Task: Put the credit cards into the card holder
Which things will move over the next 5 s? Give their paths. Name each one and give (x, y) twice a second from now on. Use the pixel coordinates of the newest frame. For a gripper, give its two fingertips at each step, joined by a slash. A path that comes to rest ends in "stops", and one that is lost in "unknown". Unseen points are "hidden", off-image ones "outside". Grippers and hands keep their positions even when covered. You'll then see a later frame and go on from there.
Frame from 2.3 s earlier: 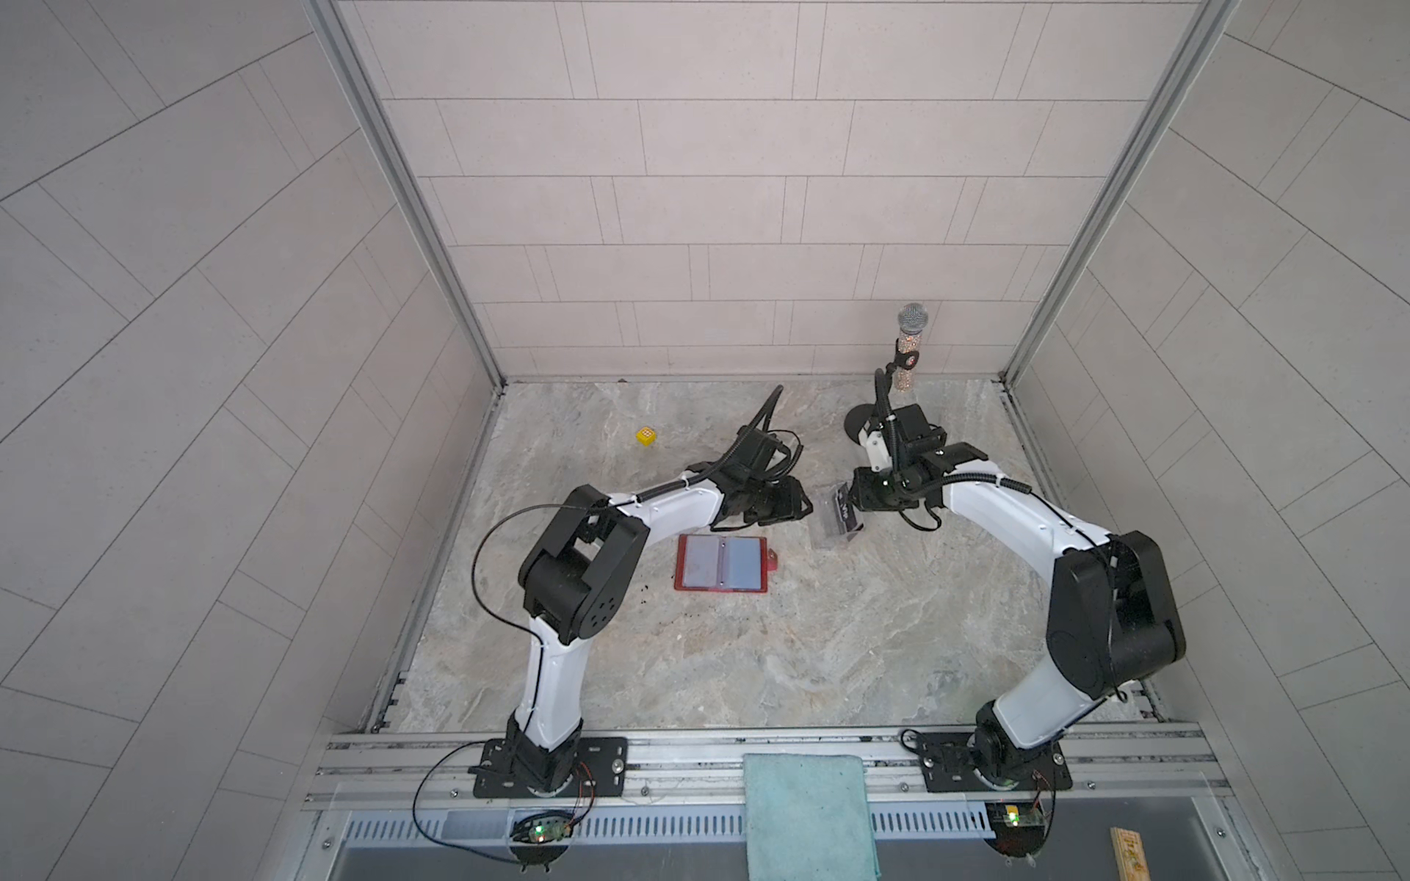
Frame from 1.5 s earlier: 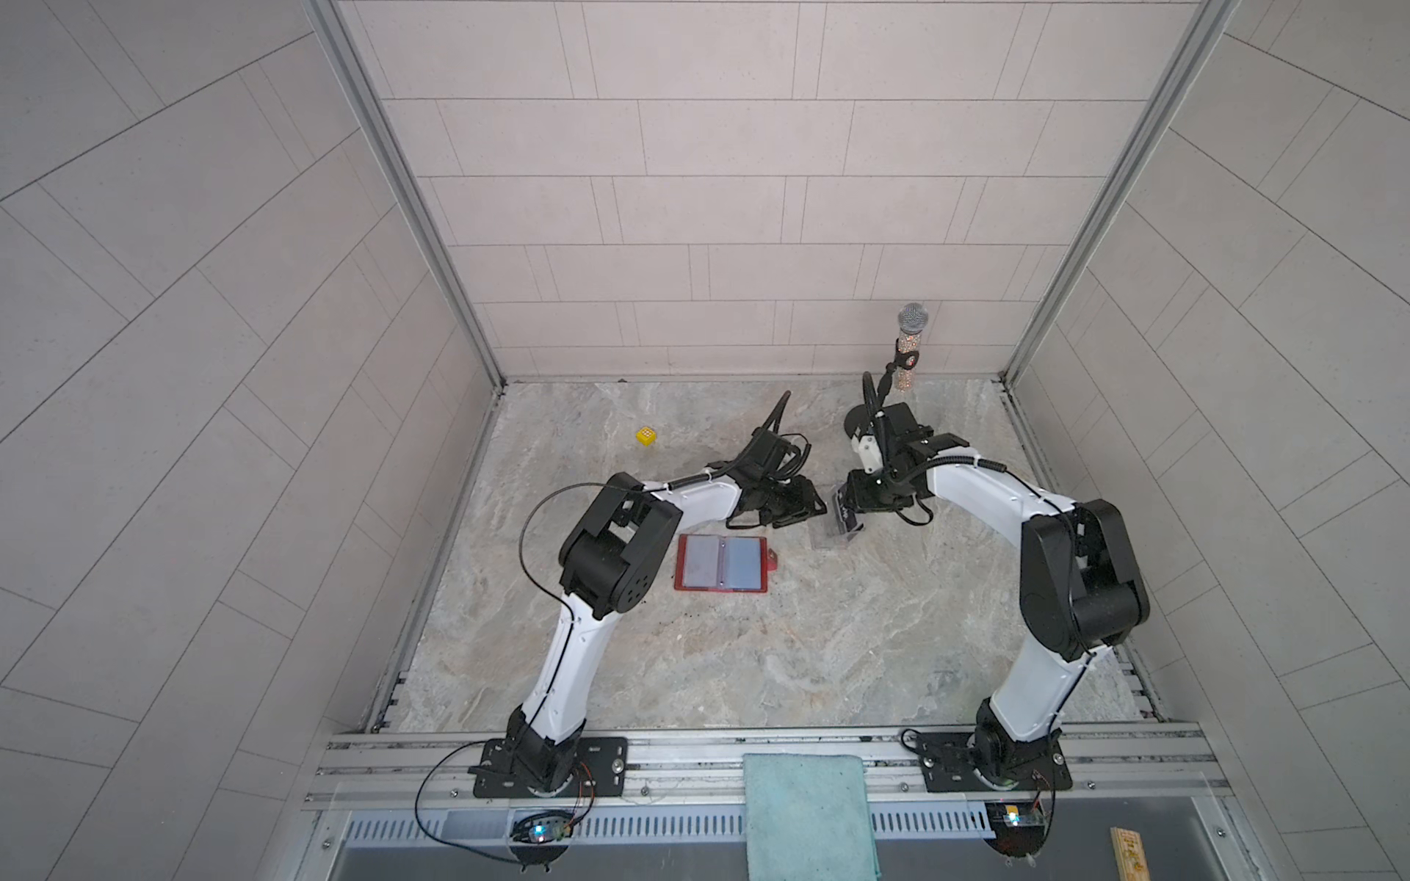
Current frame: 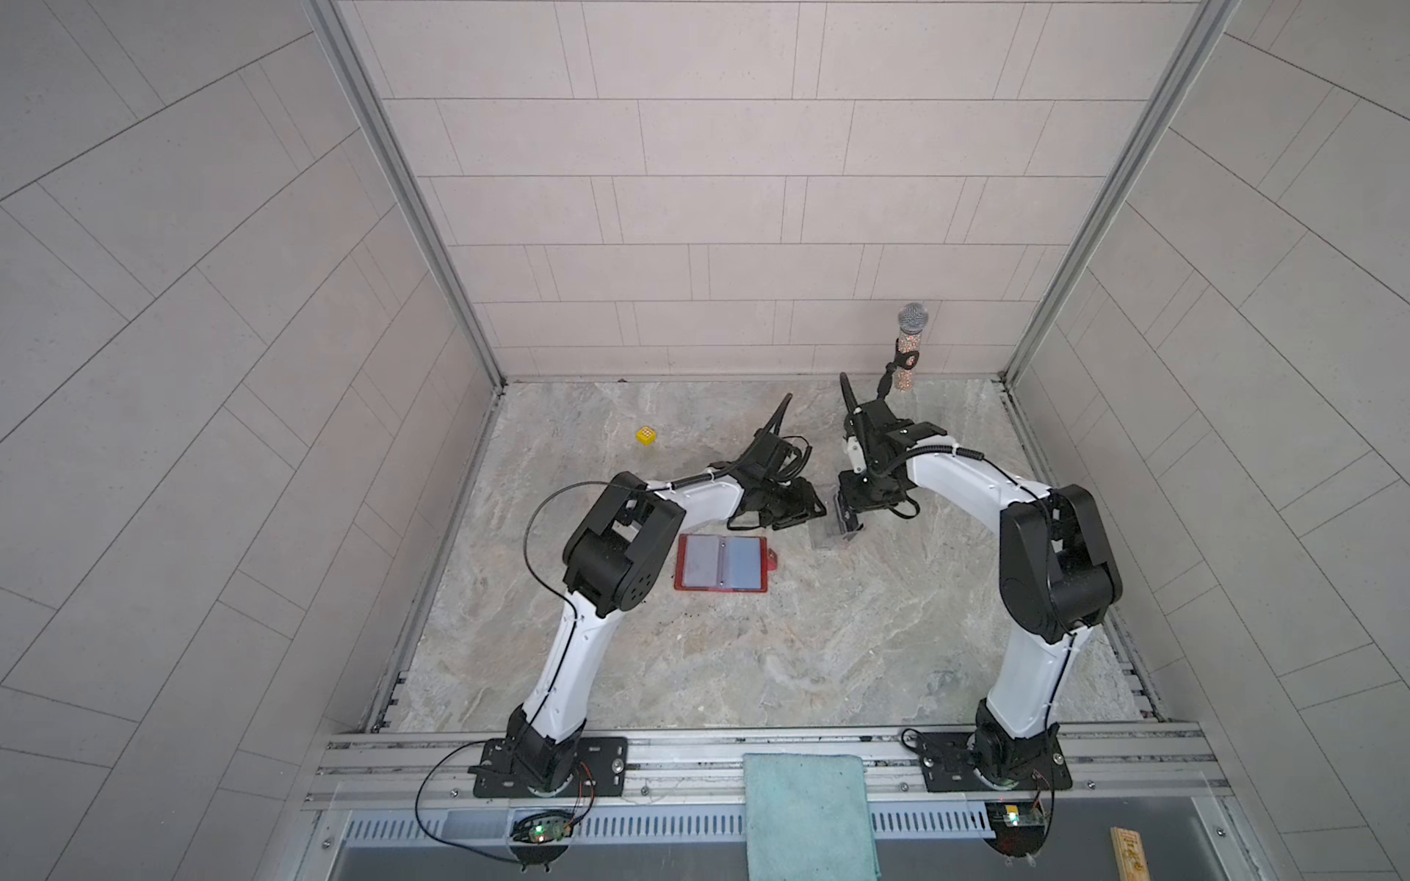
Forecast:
black credit card: (844, 509) (845, 508) (846, 507) (846, 506) (847, 502) (852, 494) (850, 487) (826, 501) (781, 535) (755, 550) (744, 554)
left gripper: (826, 511)/(817, 518) (826, 511)/(817, 518) (826, 511)/(817, 518) (826, 511)/(817, 518) (827, 511)/(818, 518) (832, 503)/(823, 510) (825, 483)/(817, 493) (756, 489)/(747, 504) (706, 534)/(697, 547) (680, 558)/(675, 571) (684, 558)/(678, 571)
right gripper: (839, 500)/(850, 511) (841, 499)/(850, 508) (842, 498)/(850, 504) (844, 497)/(850, 501) (845, 493)/(852, 497) (851, 483)/(857, 488) (855, 476)/(859, 483) (834, 488)/(839, 495) (788, 524)/(792, 530) (762, 539)/(766, 545) (751, 541)/(755, 548)

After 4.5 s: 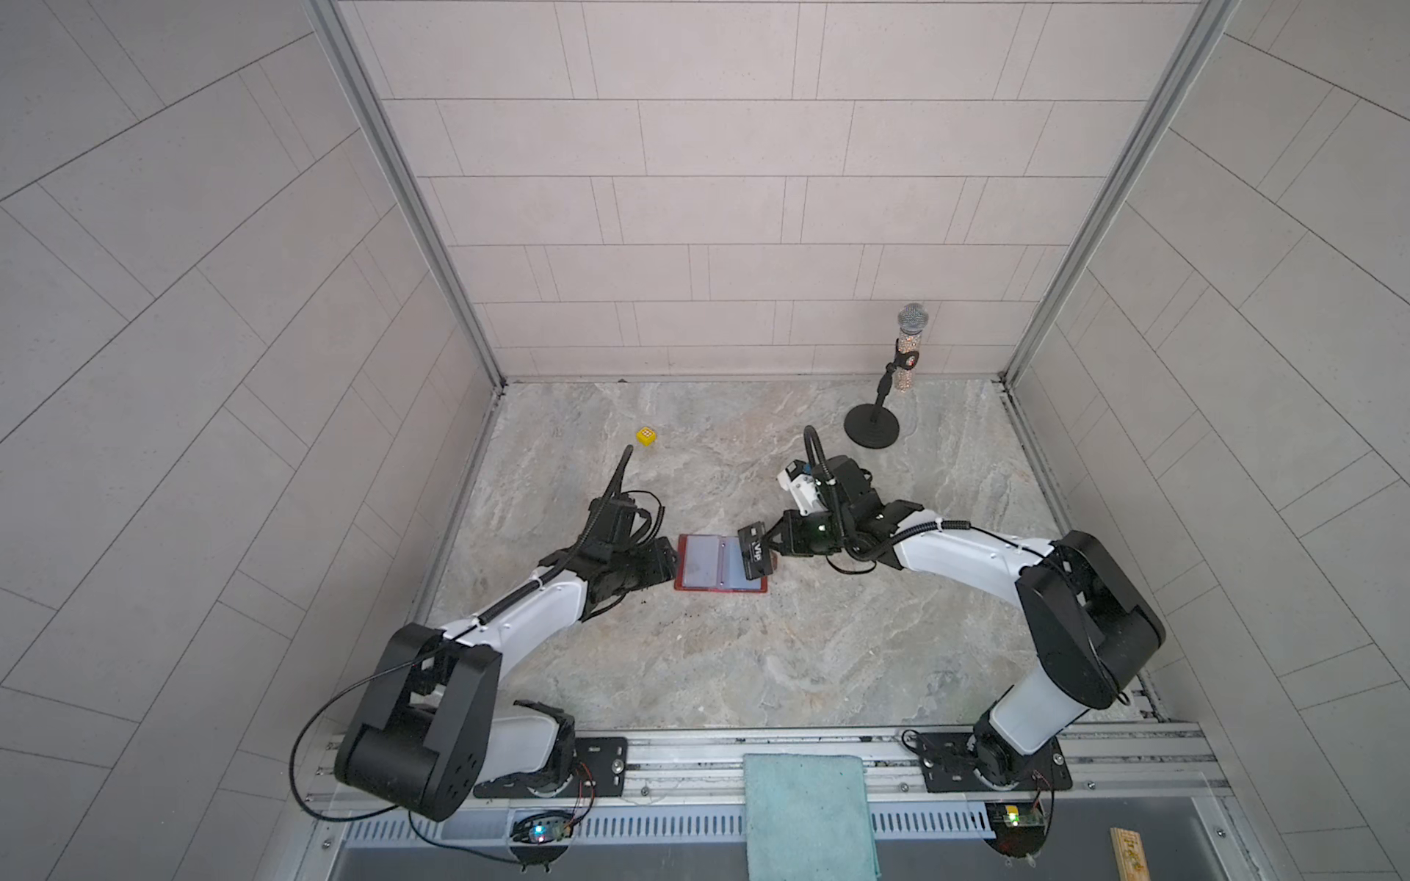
black credit card: (754, 551) (744, 555) (741, 561) (736, 562) (733, 561) (731, 560) (727, 559) (724, 556) (730, 554) (738, 564) (736, 564)
right gripper: (760, 540)/(765, 546) (750, 542)/(755, 548) (747, 548)/(752, 554) (743, 548)/(747, 554) (740, 546)/(744, 553) (737, 546)/(742, 553) (733, 546)/(738, 553) (731, 545)/(736, 551) (739, 540)/(743, 547) (747, 551)/(751, 557) (744, 551)/(749, 557)

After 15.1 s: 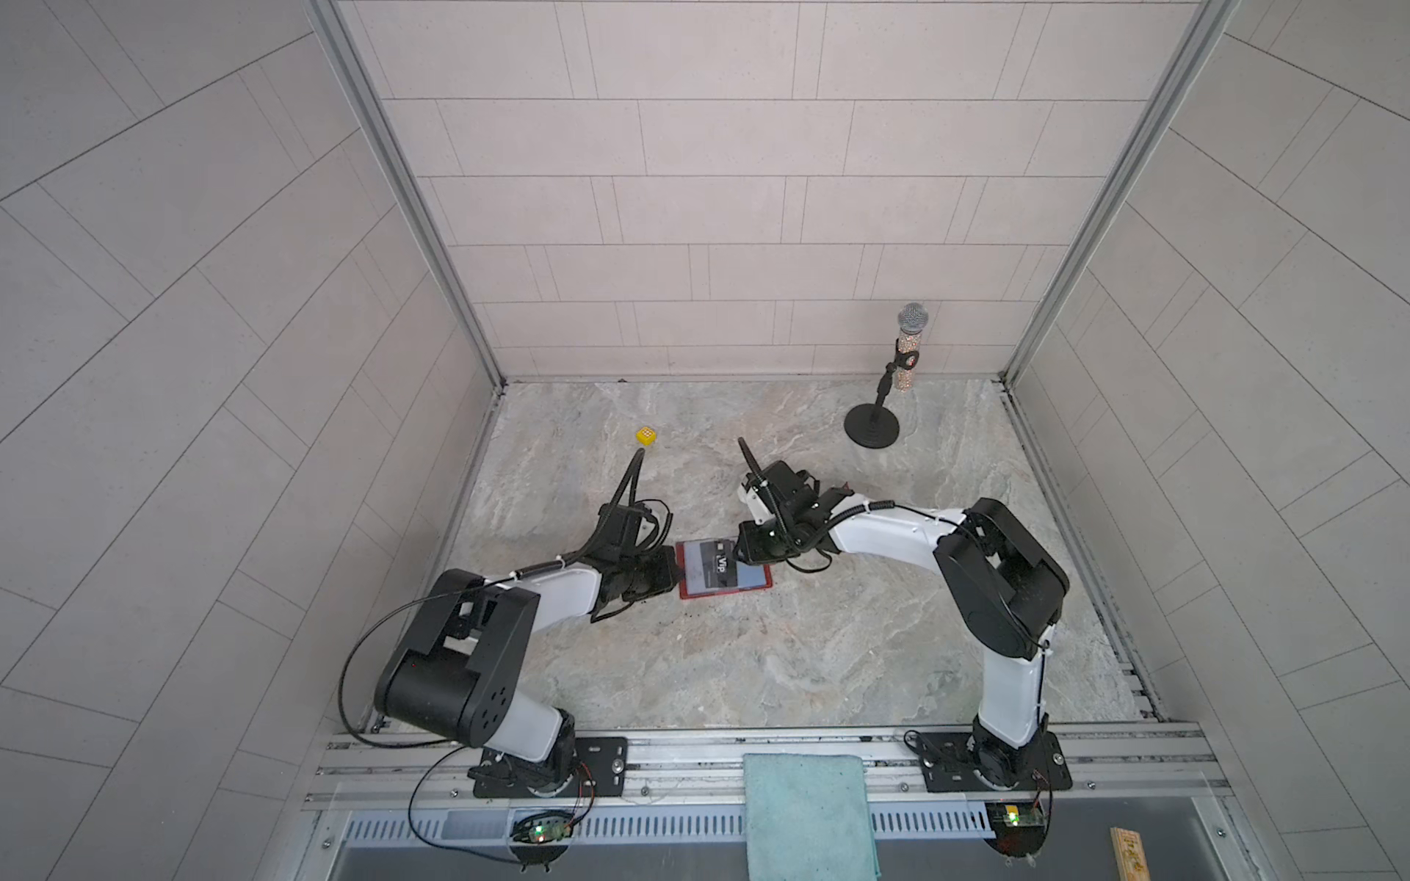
red card holder: (725, 566) (725, 566) (725, 566) (725, 566) (725, 566) (725, 568) (723, 567) (726, 565) (734, 564) (754, 562) (759, 561)
left gripper: (683, 570)/(679, 577) (683, 570)/(679, 577) (683, 570)/(679, 577) (683, 570)/(679, 577) (683, 570)/(679, 577) (683, 568)/(679, 575) (683, 564)/(679, 570) (693, 559)/(689, 565) (712, 553)/(707, 559) (742, 555)/(738, 561) (755, 554)/(751, 560)
right gripper: (736, 551)/(743, 559) (736, 555)/(743, 564) (728, 560)/(735, 566) (723, 562)/(730, 568) (723, 560)/(729, 567) (756, 553)/(762, 562) (761, 559)/(768, 568) stops

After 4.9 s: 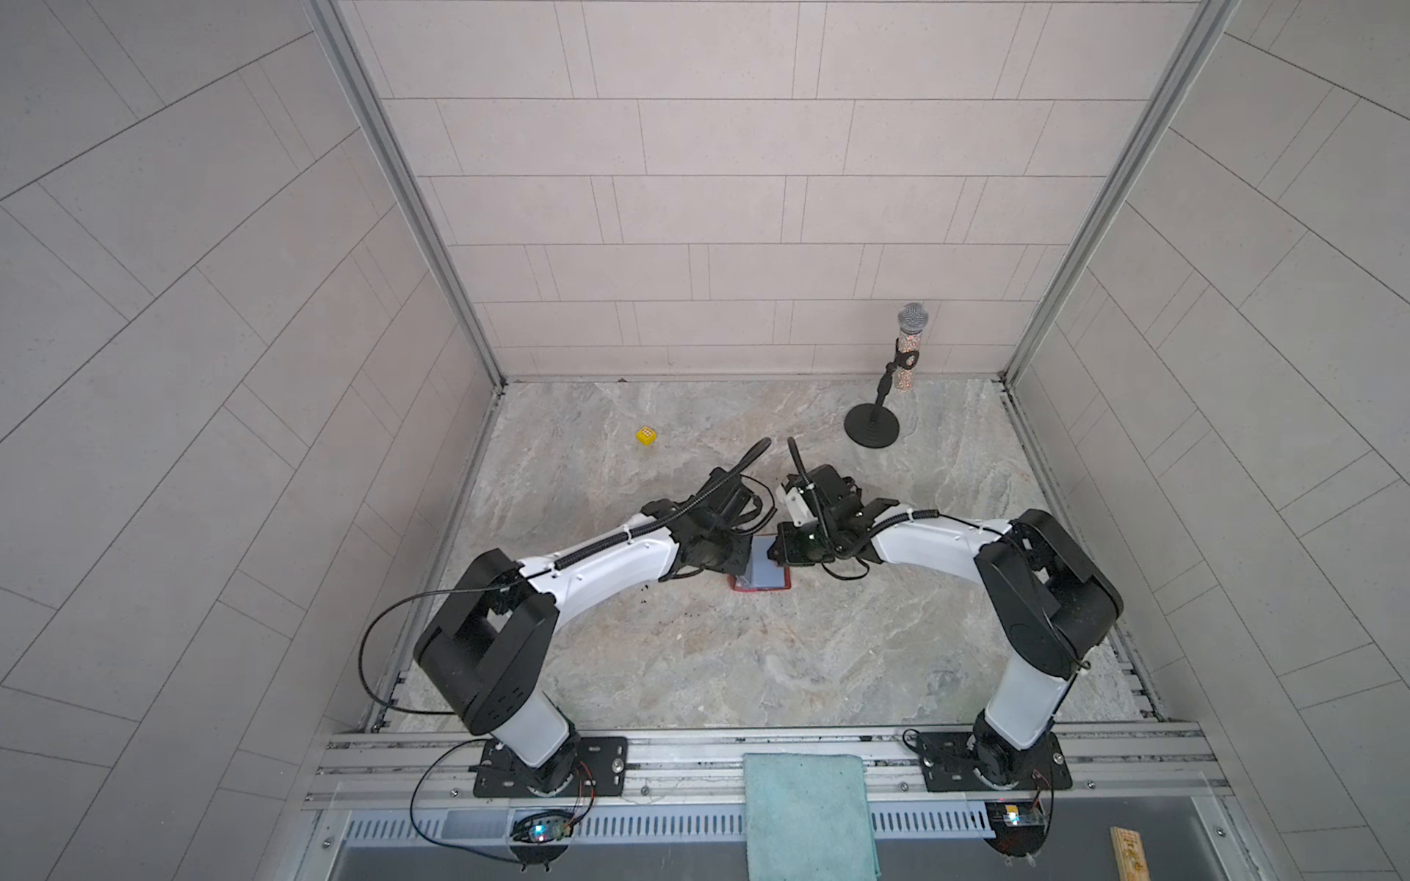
left gripper: (751, 553)/(747, 559) (771, 557)/(767, 564) (782, 559)/(778, 566) (786, 559)/(782, 568) (791, 555)/(782, 570) (765, 557)/(756, 570) stops

